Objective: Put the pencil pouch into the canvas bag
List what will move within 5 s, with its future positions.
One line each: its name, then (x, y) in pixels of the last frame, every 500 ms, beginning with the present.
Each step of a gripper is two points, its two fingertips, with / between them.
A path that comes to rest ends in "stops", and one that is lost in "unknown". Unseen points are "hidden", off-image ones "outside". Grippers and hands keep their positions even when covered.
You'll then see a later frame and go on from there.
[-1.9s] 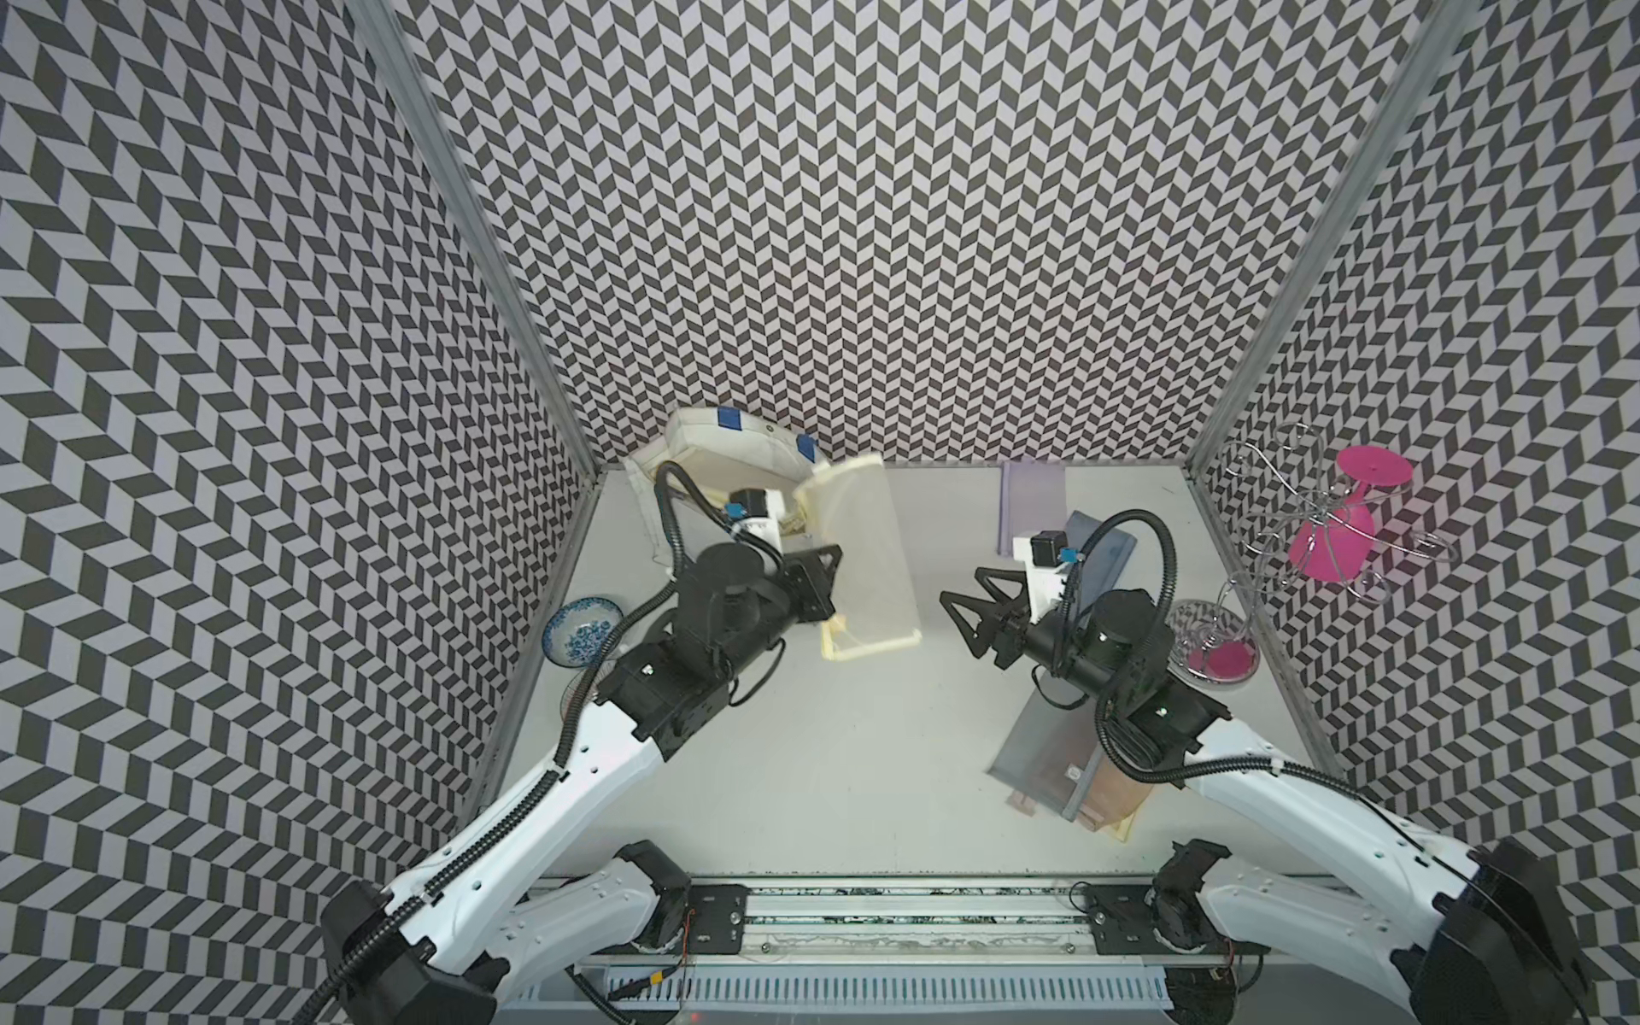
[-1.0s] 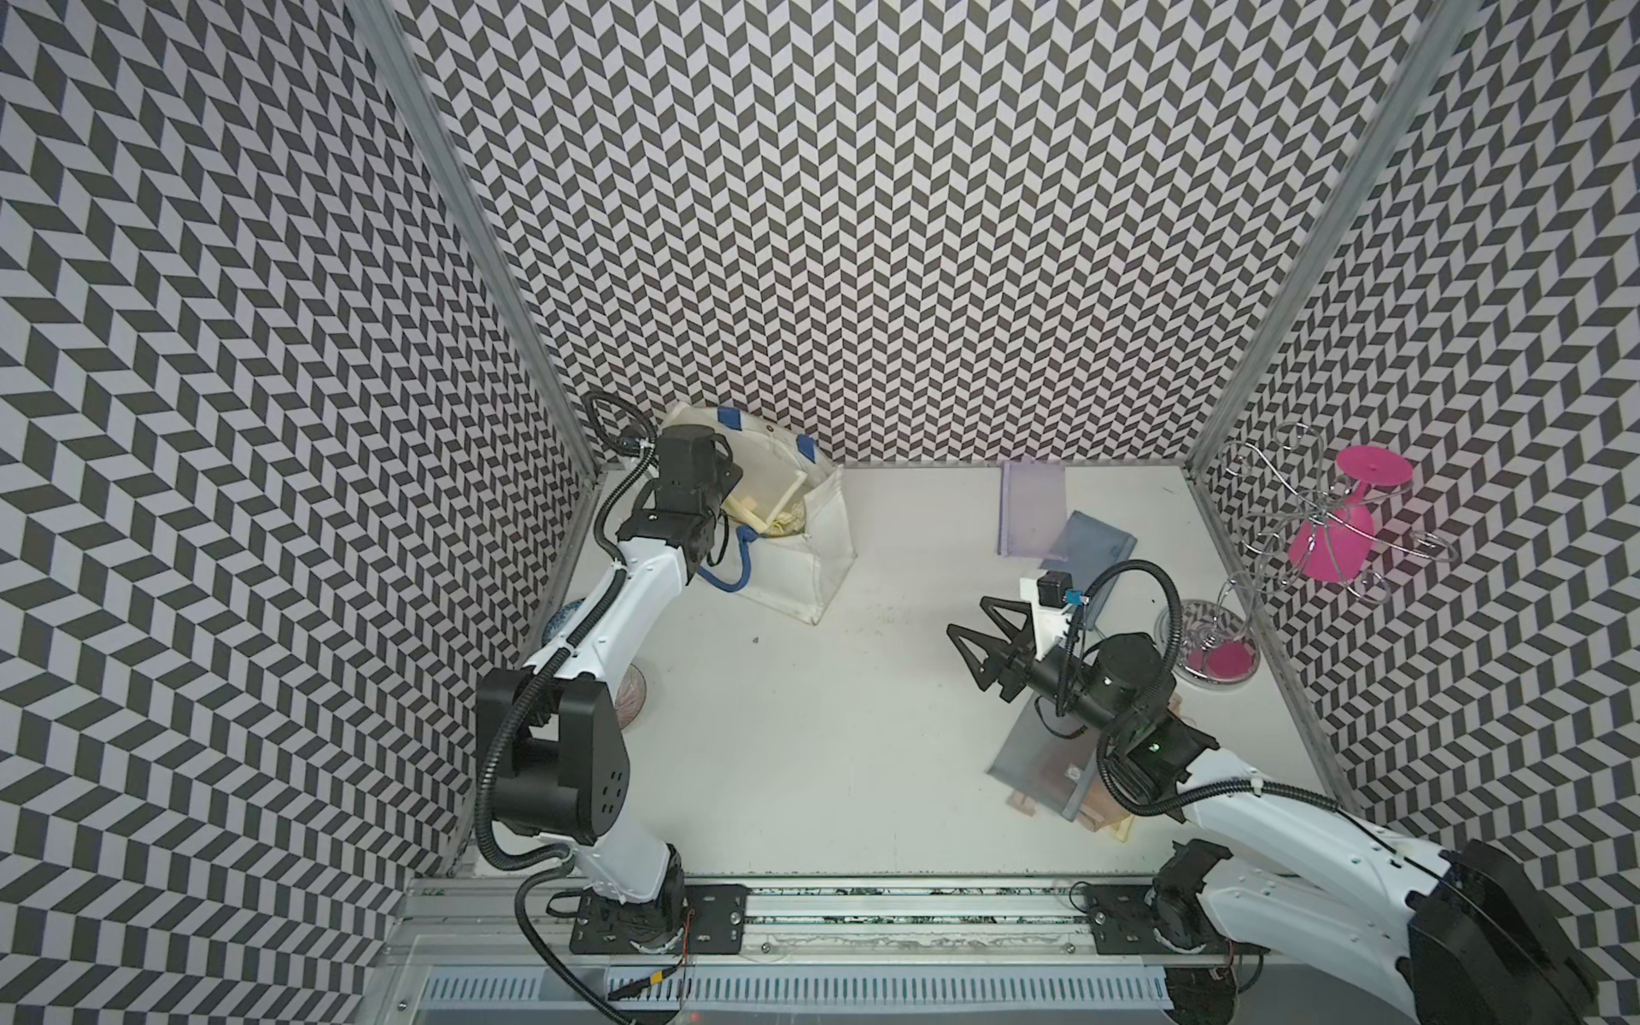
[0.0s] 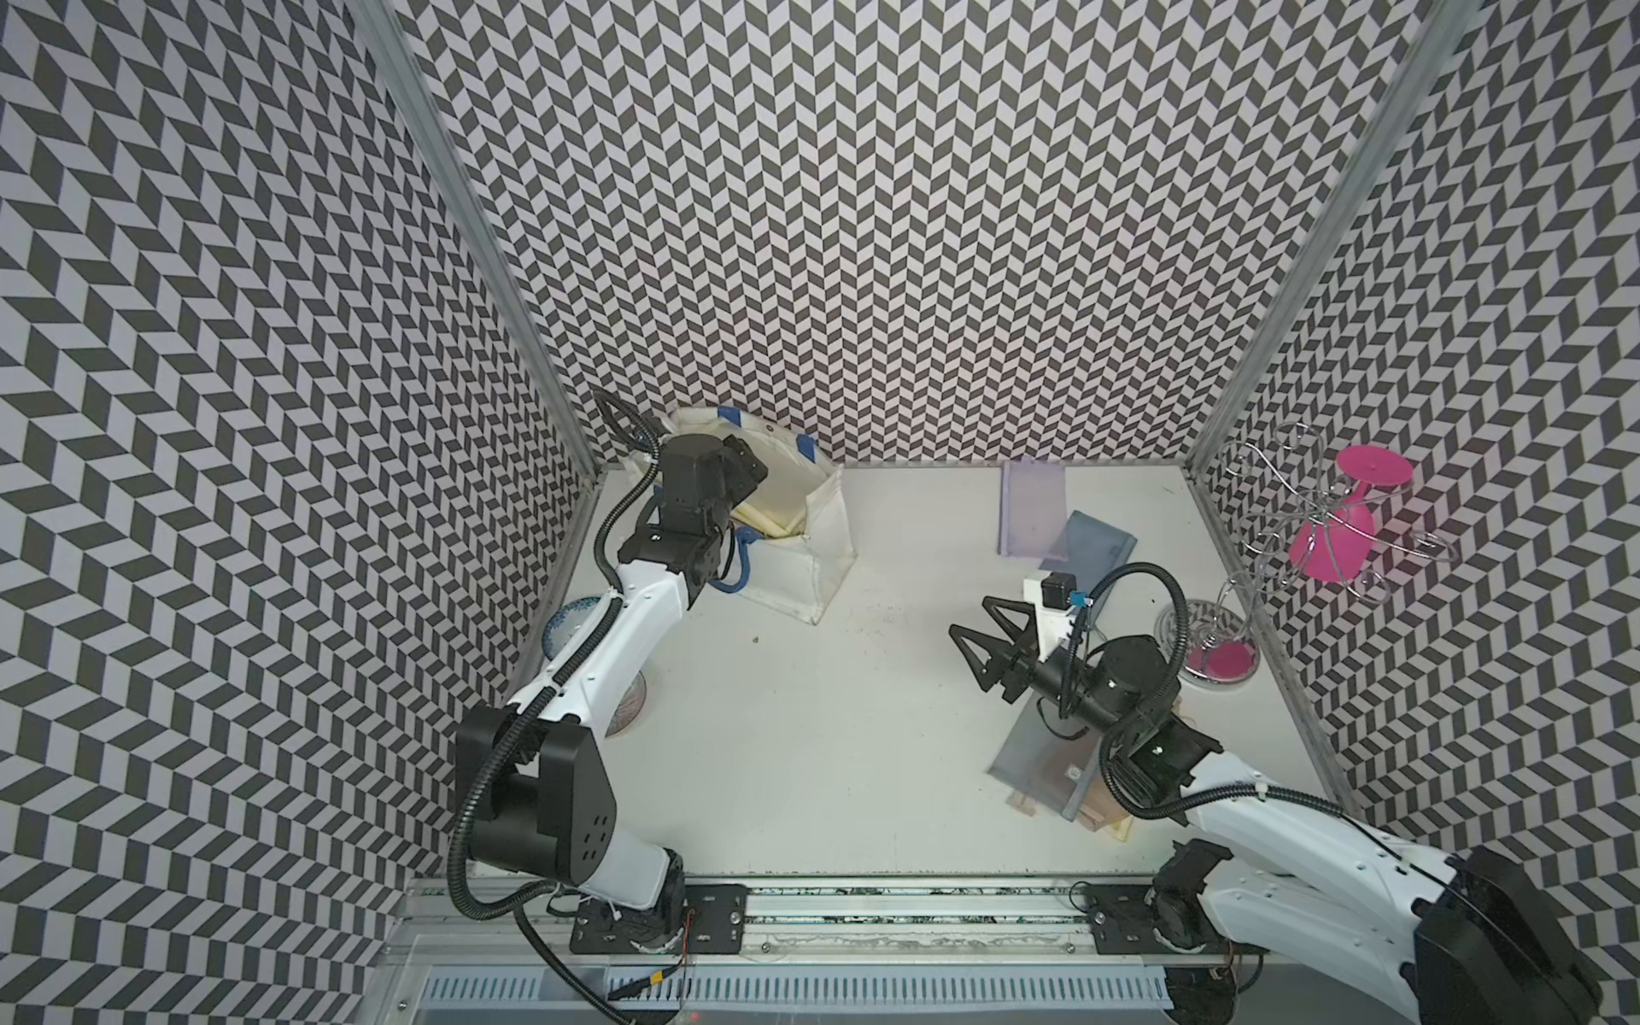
gray mesh pouch: (1058, 738) (1058, 738) (1058, 738) (1071, 730) (1040, 706) (981, 669) (925, 674) (912, 679) (921, 678) stops
peach mesh pouch: (1099, 753) (1099, 753) (1099, 753) (1110, 751) (1110, 746) (1048, 712) (997, 697) stops
pale yellow mesh pouch: (1110, 764) (1110, 764) (1110, 764) (1110, 764) (1110, 759) (1053, 720) (1004, 705) stops
left gripper: (758, 459)/(761, 482) (835, 489)/(838, 538) (1030, 735)/(1010, 771) (1092, 779)/(1079, 805) (1101, 767)/(1093, 790) (1030, 715)/(1022, 738) (951, 702)/(943, 730) (910, 656)/(899, 694) (905, 673)/(898, 697) stops
right gripper: (948, 628)/(984, 600) (963, 615)/(999, 594) (1066, 589)/(1107, 589) (1115, 587)/(1151, 597) (1115, 592)/(1151, 599) (1112, 594)/(1148, 602) (1048, 625)/(1079, 628) (971, 656)/(997, 646) (962, 666)/(985, 656) (953, 676)/(974, 666) (952, 676)/(973, 666)

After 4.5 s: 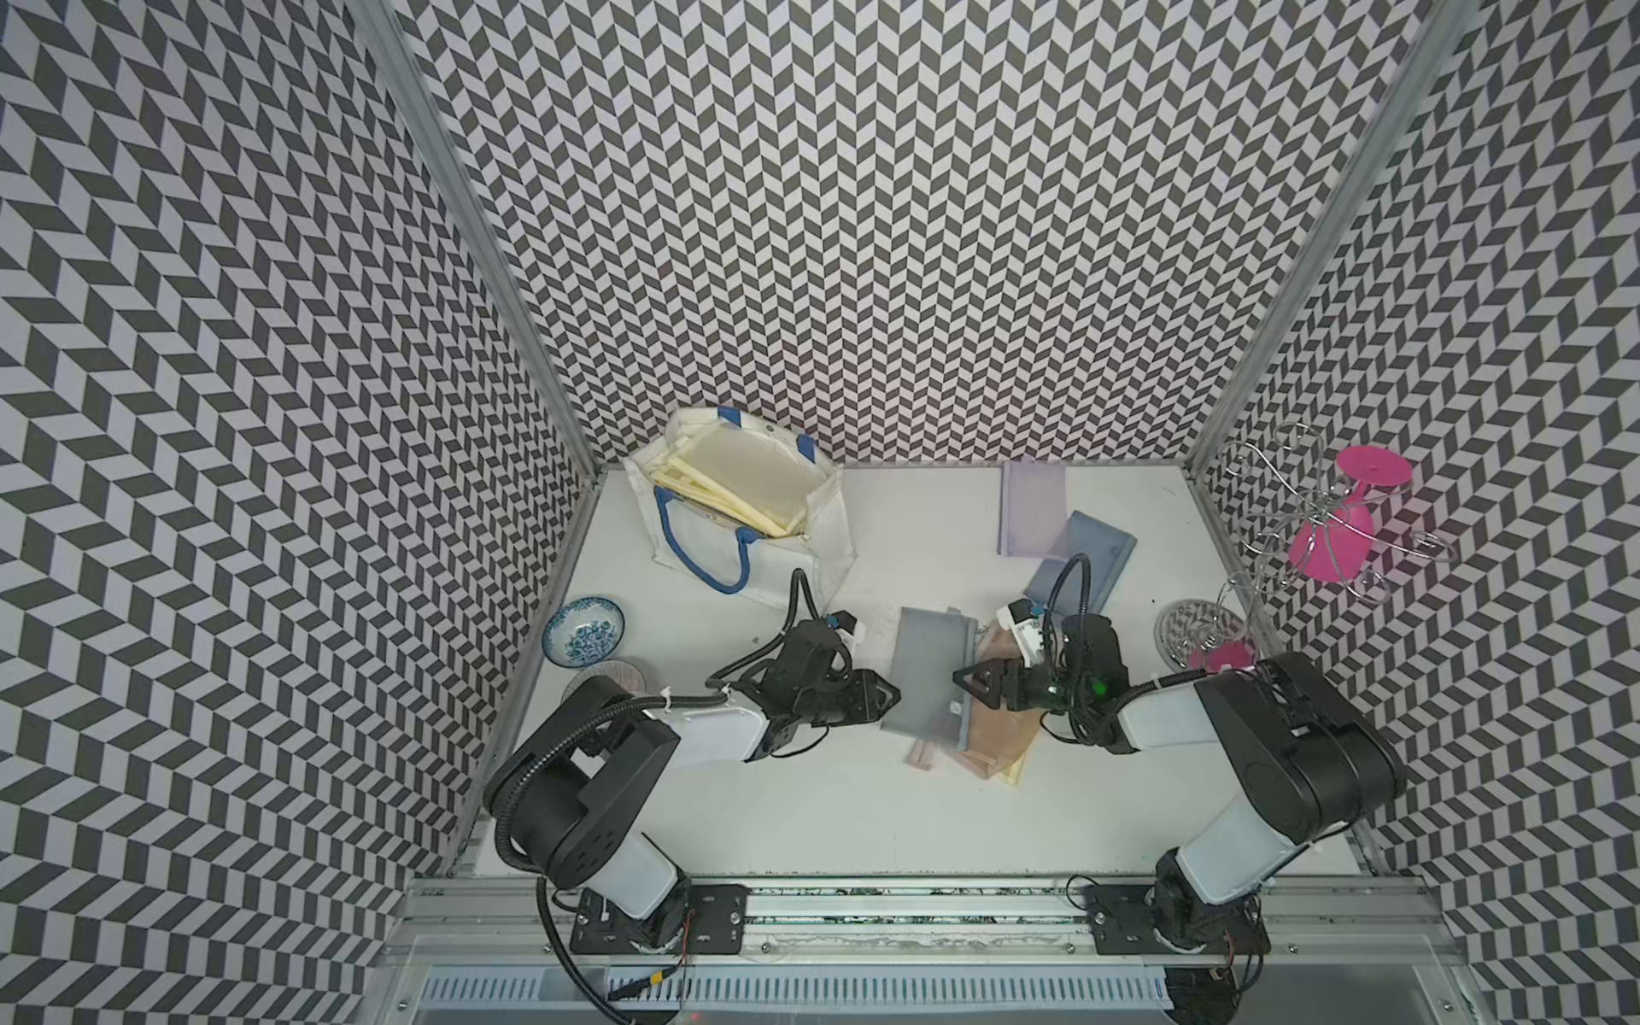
gray mesh pouch: (930, 676) (932, 677) (934, 678) (935, 679) (946, 684) (879, 539) (737, 459) (735, 461) (743, 471) (740, 480) (733, 484)
left gripper: (899, 689)/(897, 700) (903, 682)/(901, 692) (906, 676)/(905, 684) (910, 669)/(910, 676) (925, 666)/(925, 674) (857, 536)/(857, 544) (719, 460)/(720, 471) (718, 465)/(723, 482) (742, 461)/(744, 485) (747, 415)/(752, 455) (756, 460)/(756, 486)
right gripper: (953, 676)/(974, 666) (952, 676)/(973, 666) (952, 675)/(972, 666) (951, 674)/(971, 666) (958, 664)/(979, 656) (960, 612)/(994, 594) (932, 629)/(968, 596) (938, 626)/(975, 590) (941, 628)/(979, 592) (944, 627)/(982, 594) (953, 622)/(992, 589)

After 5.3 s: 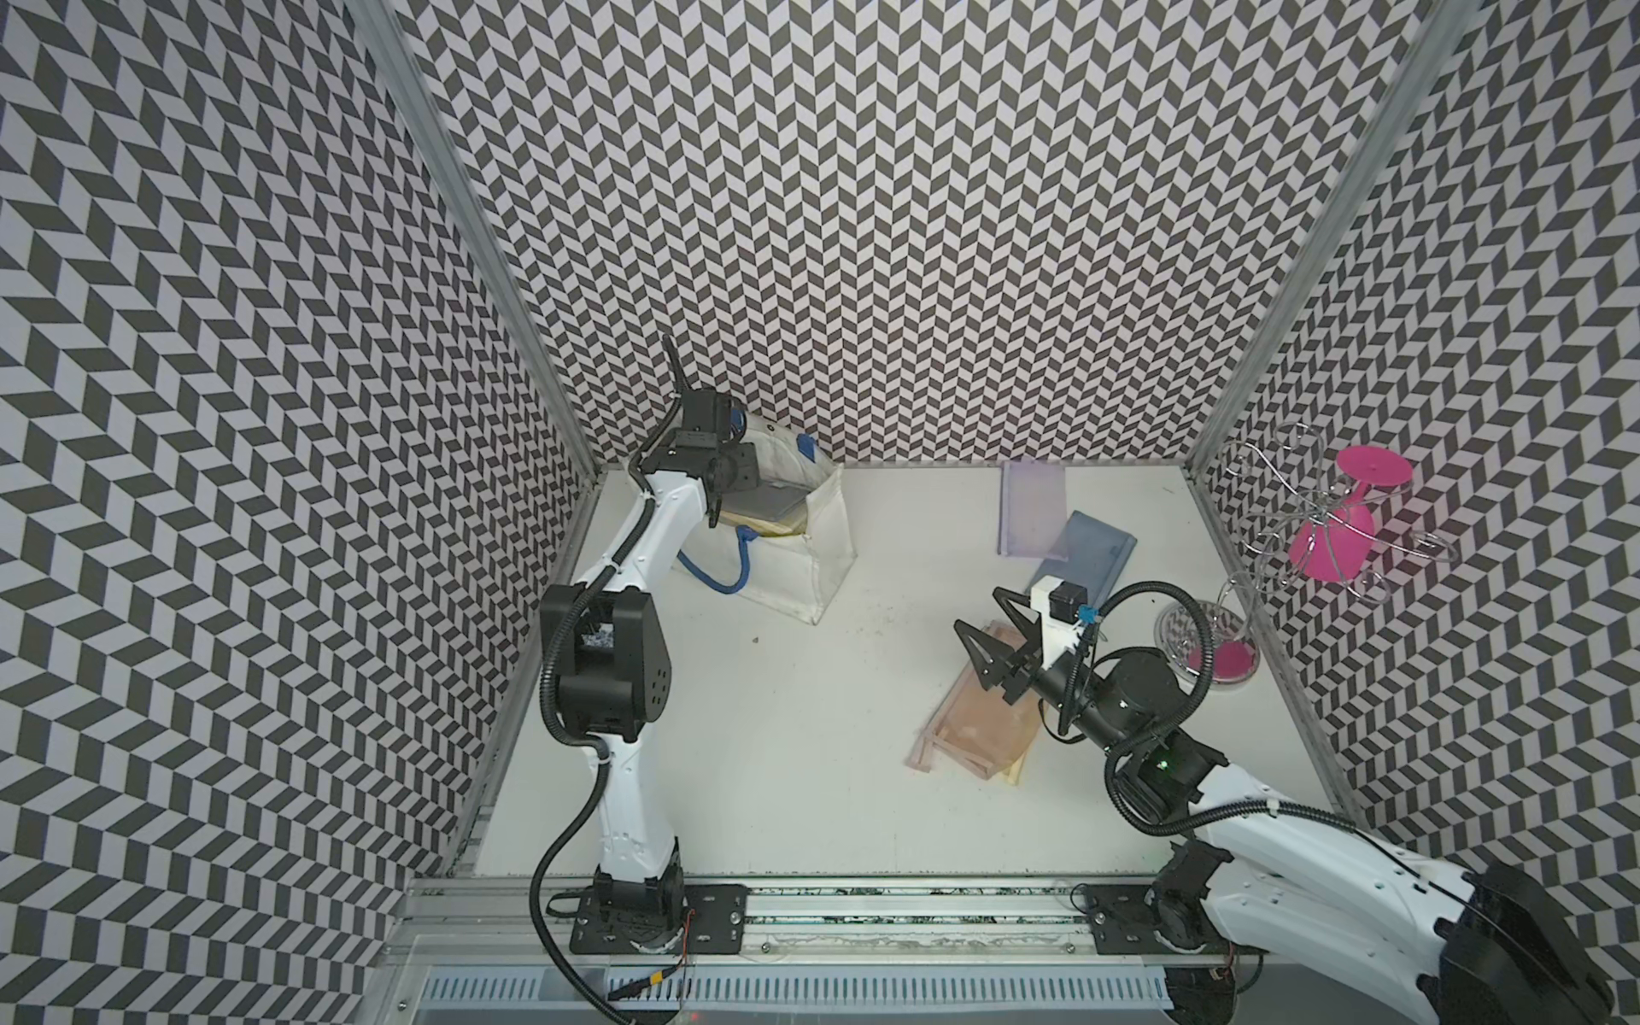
peach mesh pouch: (992, 700) (992, 700) (992, 700) (992, 700) (992, 700) (992, 700) (979, 690) (963, 678) (943, 666) (924, 657) (793, 519)
left gripper: (753, 459)/(753, 484) (856, 576)/(848, 608) (935, 663)/(926, 696) (969, 692)/(964, 715) (978, 701)/(975, 713) (983, 704)/(980, 712) (962, 686)/(960, 693) (934, 662)/(933, 668) (916, 651)/(916, 657) (913, 656)/(913, 661) (787, 529)/(787, 536)
right gripper: (953, 620)/(992, 589) (982, 622)/(1021, 604) (1005, 645)/(1036, 640) (1016, 679)/(1036, 680) (1028, 694)/(1044, 694) (1018, 707)/(1029, 703) (1002, 698)/(1010, 693) (986, 683)/(992, 678) (968, 669)/(974, 664) (952, 659)/(975, 635) (979, 628)/(1014, 601)

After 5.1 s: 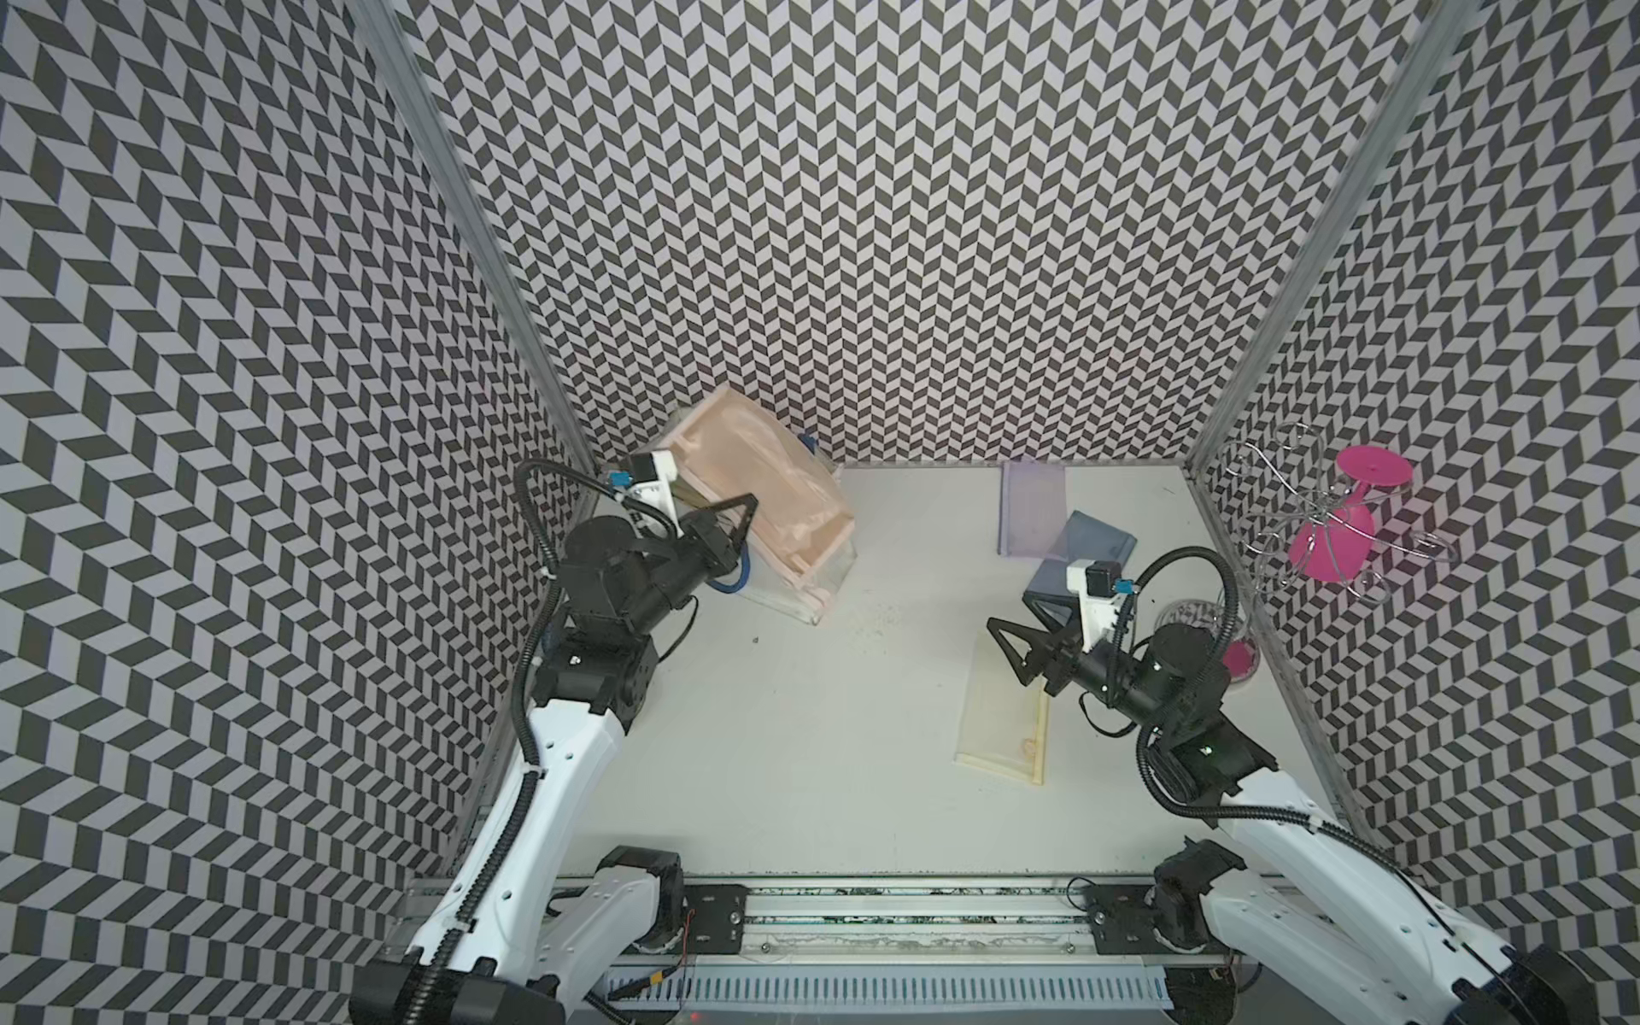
peach mesh pouch: (761, 484) (710, 438) (721, 451) (733, 464) (734, 474) stops
left gripper: (756, 497)/(756, 505) (702, 446)/(705, 464) (711, 448)/(716, 468) (721, 451)/(728, 473) (737, 455)/(741, 478) (755, 460)/(753, 483) (758, 459)/(756, 482) (832, 471)/(830, 515) (926, 616)/(915, 654) (976, 694)/(969, 720) (1001, 686)/(995, 702)
right gripper: (987, 620)/(1022, 594) (997, 618)/(1035, 592) (999, 618)/(1039, 591) (1001, 618)/(1042, 590) (1002, 617)/(1044, 589) (1002, 615)/(1045, 589) (1002, 613)/(1045, 589) (1006, 619)/(1052, 604) (1021, 649)/(1055, 647) (1033, 676)/(1056, 682) (1023, 685)/(1040, 684)

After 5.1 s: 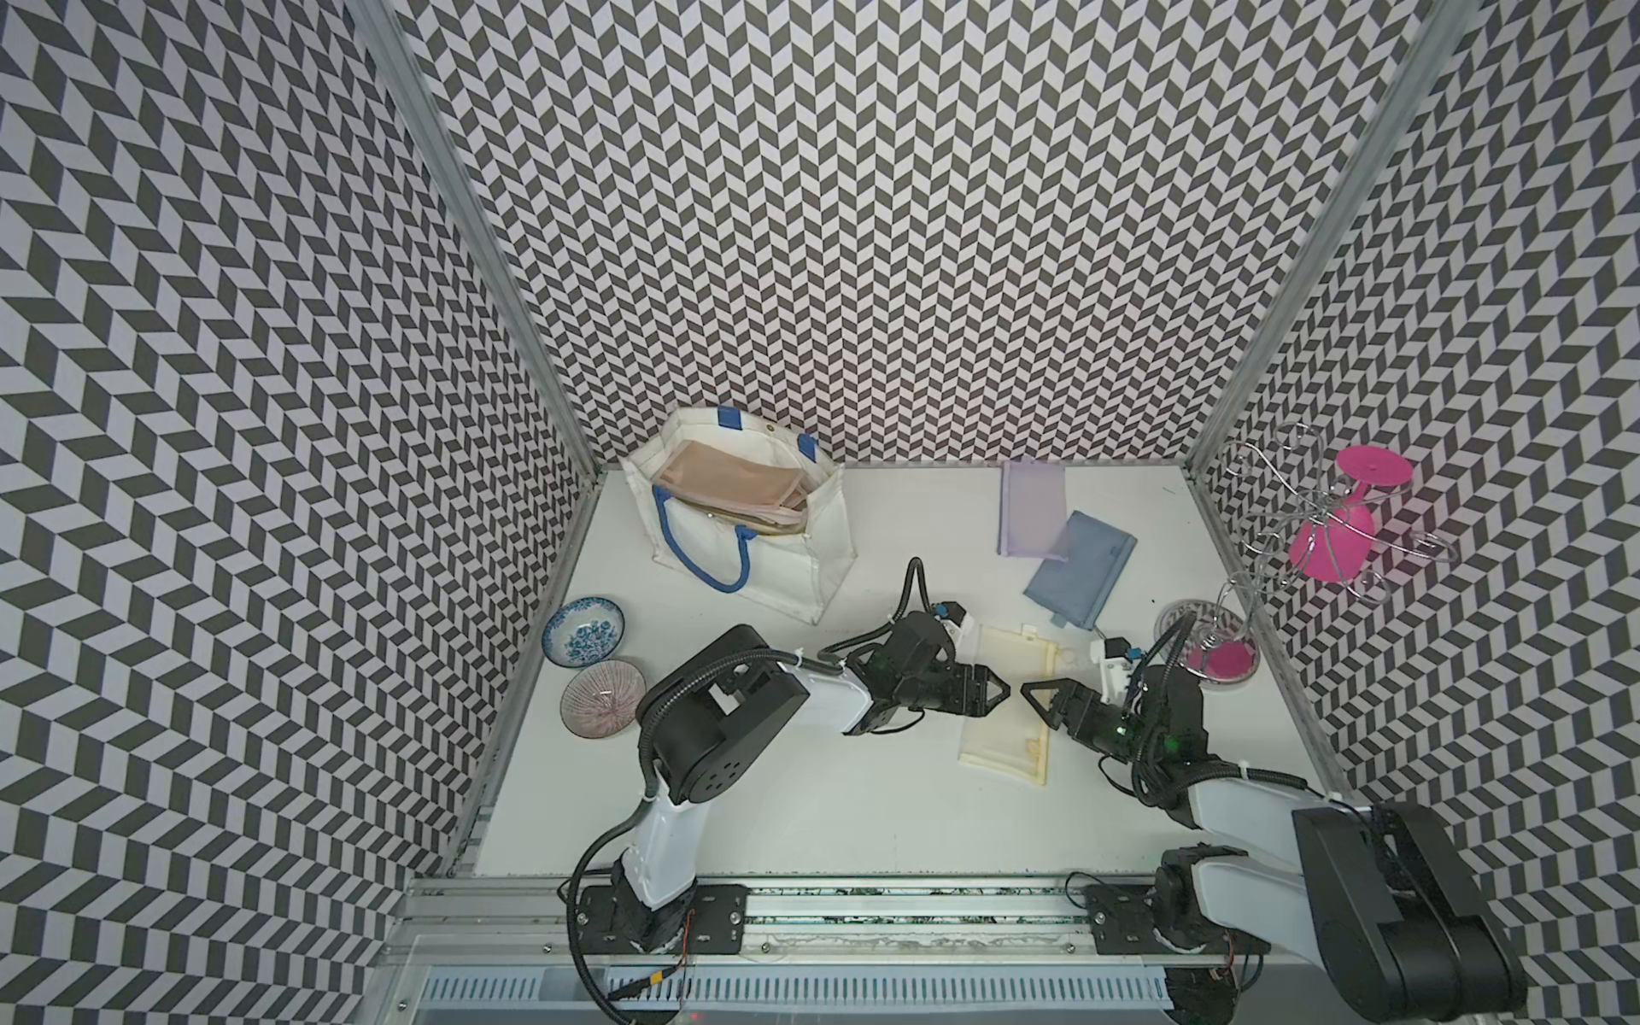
pale yellow mesh pouch: (1007, 705) (1007, 702) (992, 700) (946, 581) (734, 456) (743, 461) (748, 464) (751, 467) (751, 473) (743, 484) (740, 483)
left gripper: (1007, 684)/(1002, 697) (1007, 684)/(1004, 694) (992, 682)/(989, 689) (941, 575)/(939, 585) (736, 473)/(741, 486) (746, 459)/(748, 470) (750, 466)/(753, 478) (749, 462)/(752, 477) (742, 444)/(745, 466) (774, 476)/(770, 499) (832, 511)/(825, 545)
right gripper: (1020, 687)/(1035, 684) (1017, 684)/(1033, 682) (1020, 676)/(1040, 676) (1037, 624)/(1076, 620) (984, 641)/(1033, 613) (982, 646)/(1031, 617) (989, 643)/(1039, 616) (994, 641)/(1045, 615) (994, 640)/(1046, 615) (999, 629)/(1048, 608) (1017, 593)/(1048, 580)

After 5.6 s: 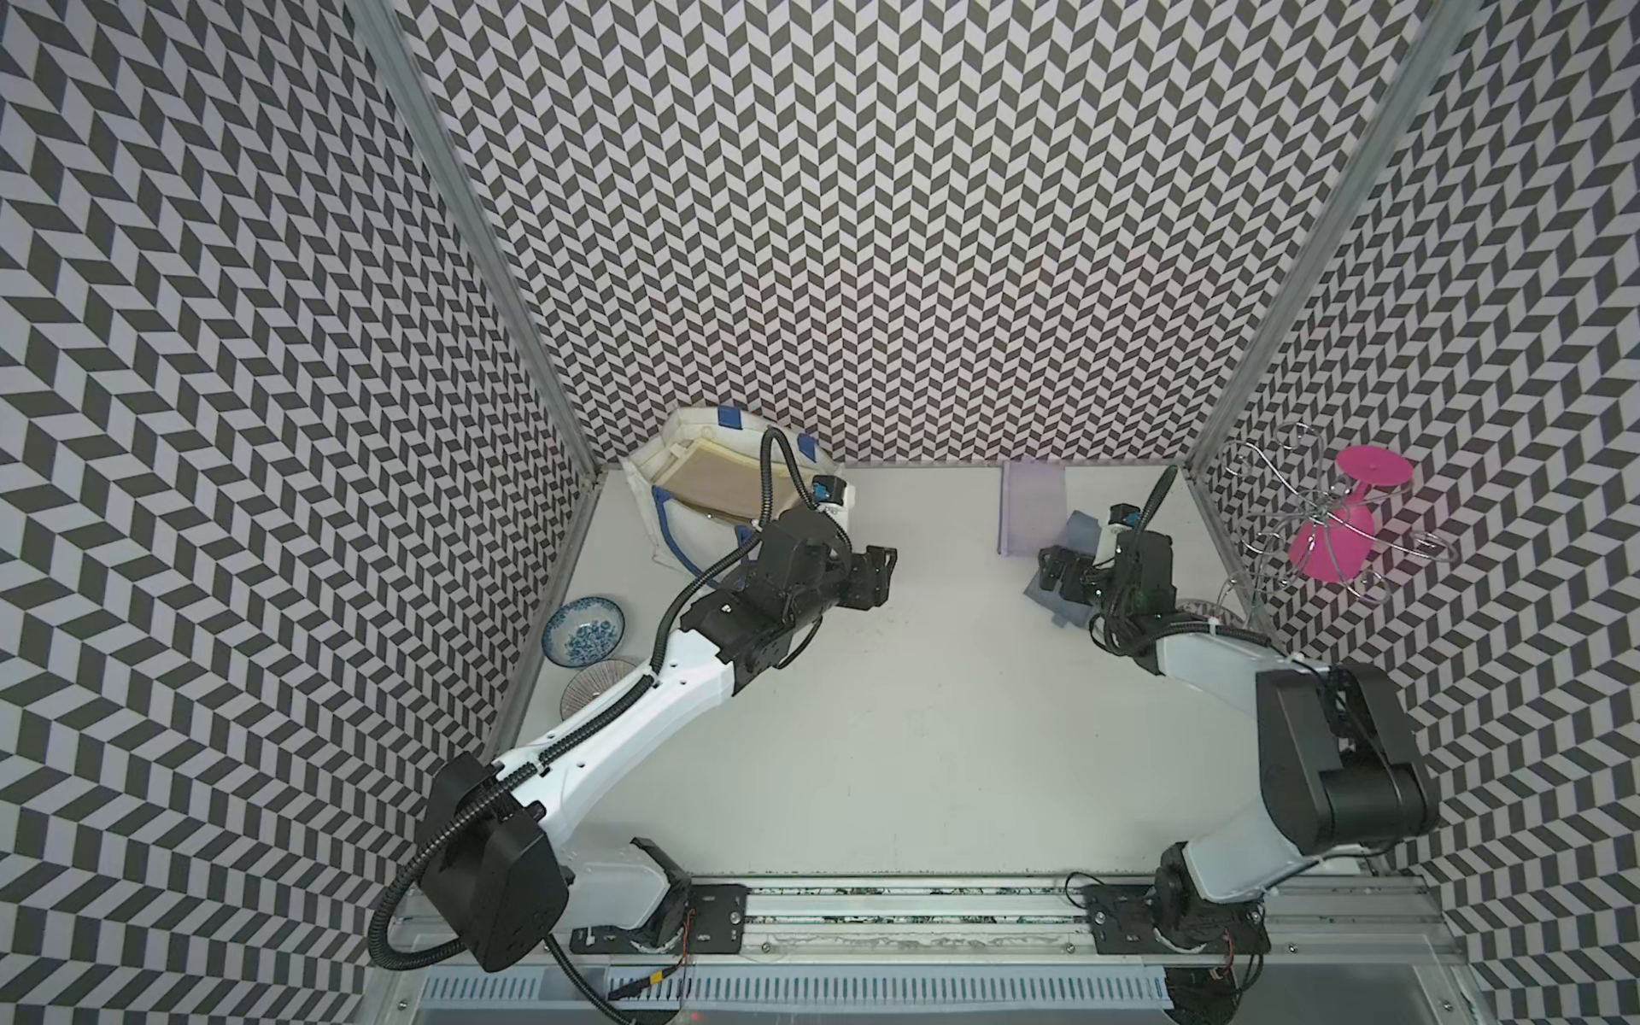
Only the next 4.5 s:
lilac mesh pouch: (1033, 507) (1033, 507) (1032, 508) (1024, 518) (988, 552) (931, 621) (918, 668) stops
blue mesh pouch: (1081, 566) (1081, 566) (1081, 568) (1073, 580) (1040, 615) (997, 680) (994, 722) stops
left gripper: (897, 551)/(887, 597) (890, 541)/(873, 589) (865, 534)/(844, 584) (854, 527)/(832, 581) (842, 531)/(824, 584) (877, 571)/(856, 623) (865, 646)/(851, 685) (880, 665)/(870, 697) (901, 660)/(890, 686) (909, 663)/(898, 682)
right gripper: (1038, 553)/(1048, 548) (1029, 538)/(1040, 530) (1027, 542)/(1037, 531) (1017, 562)/(1027, 552) (986, 602)/(996, 592) (943, 677)/(954, 669) (933, 686)/(946, 679) (935, 636)/(950, 629) (922, 653)/(934, 645) (928, 660)/(938, 652)

